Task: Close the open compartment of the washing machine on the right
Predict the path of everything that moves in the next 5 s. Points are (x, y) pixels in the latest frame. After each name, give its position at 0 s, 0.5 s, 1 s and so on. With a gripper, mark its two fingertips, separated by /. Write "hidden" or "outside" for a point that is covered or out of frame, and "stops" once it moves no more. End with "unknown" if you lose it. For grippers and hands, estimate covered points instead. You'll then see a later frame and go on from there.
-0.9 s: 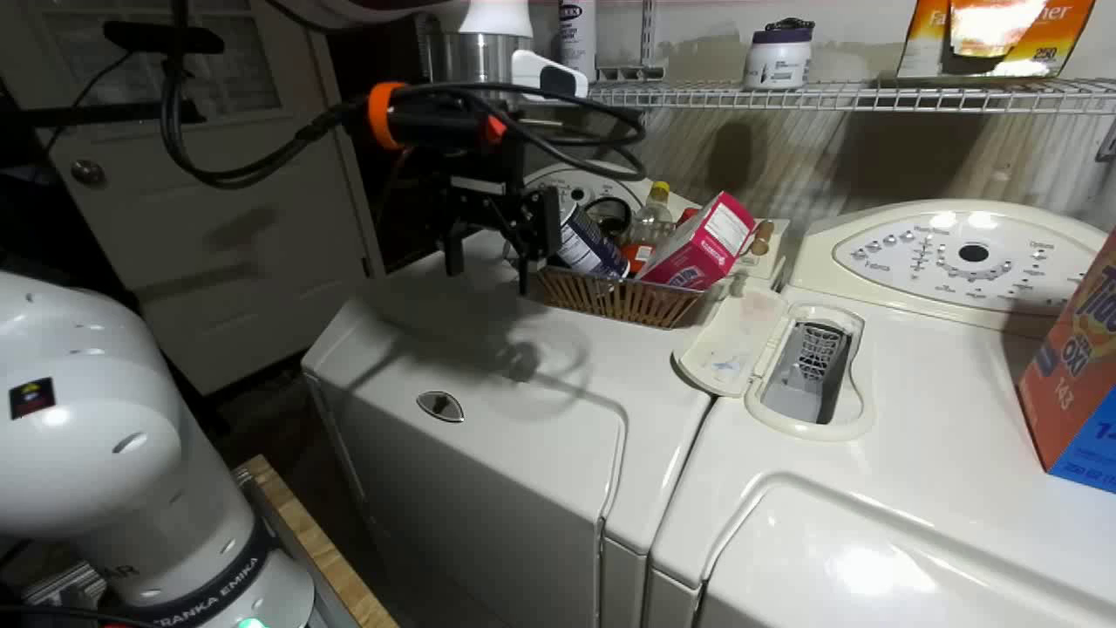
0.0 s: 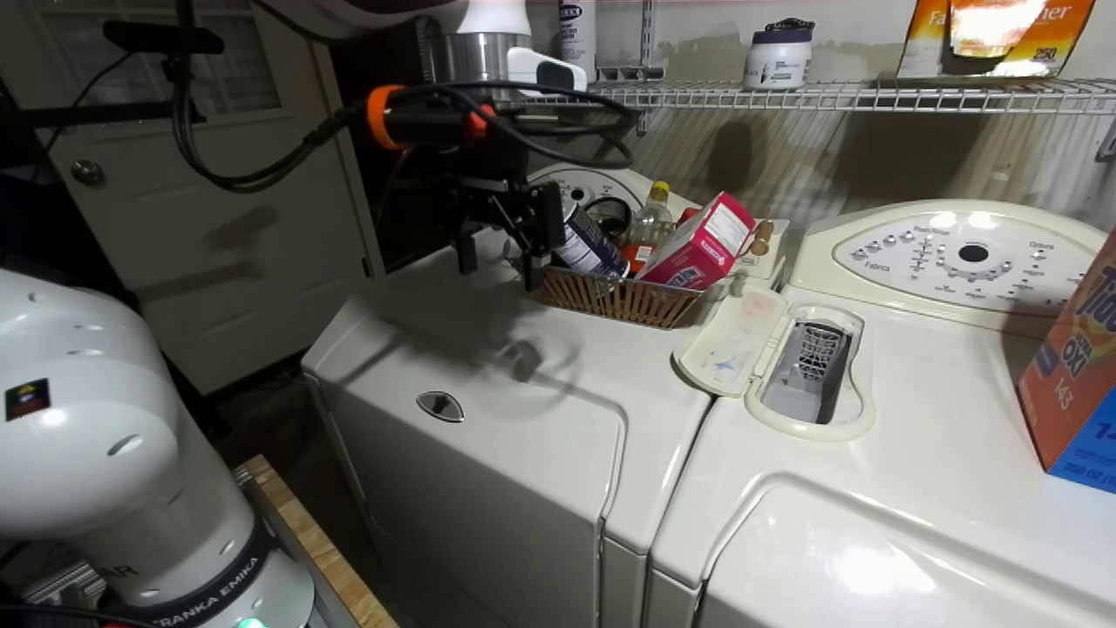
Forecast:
cream detergent compartment lid: (731, 342) (731, 342) (731, 342) (731, 342) (731, 342) (731, 342) (731, 342) (731, 341) (738, 336) (755, 331) (777, 332)
gripper: (535, 288)/(474, 273) (550, 285)/(513, 275) (621, 315)/(590, 312) (637, 314)/(611, 318) (662, 307)/(626, 322) (683, 310)/(641, 333) (701, 320)/(660, 345) (720, 321)/(678, 347) (754, 323)/(709, 351) (790, 308)/(742, 339) (817, 296)/(767, 330)

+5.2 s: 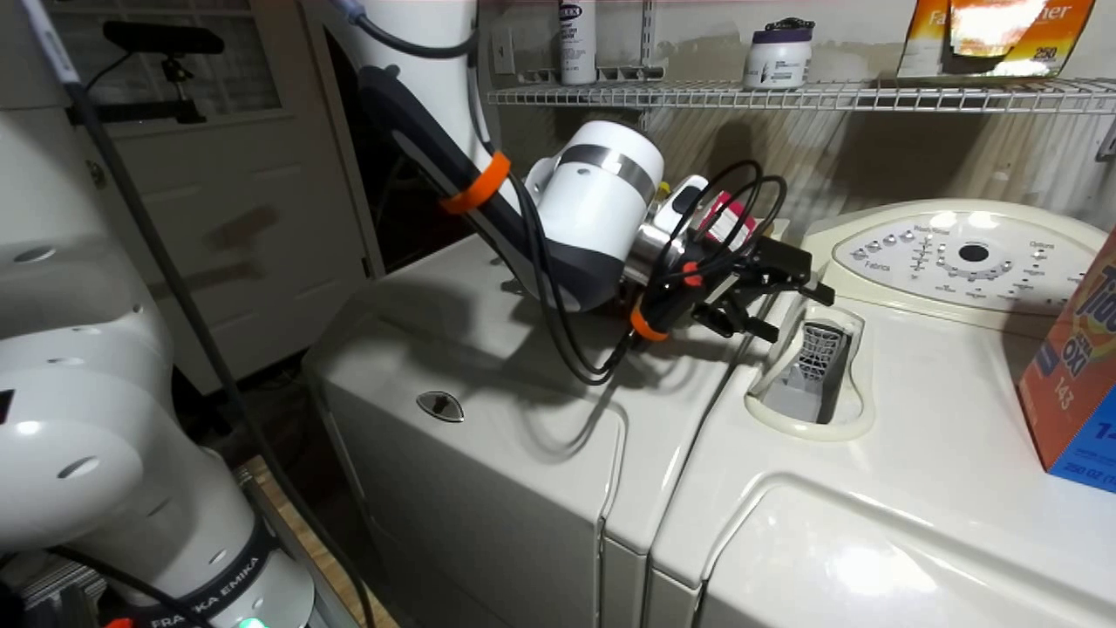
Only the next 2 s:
cream detergent compartment lid: (786, 333) (813, 365) stops
gripper: (826, 298)/(775, 333) (839, 312)/(785, 344) (776, 341)/(720, 355) (690, 354)/(634, 347) (602, 248)/(551, 226)

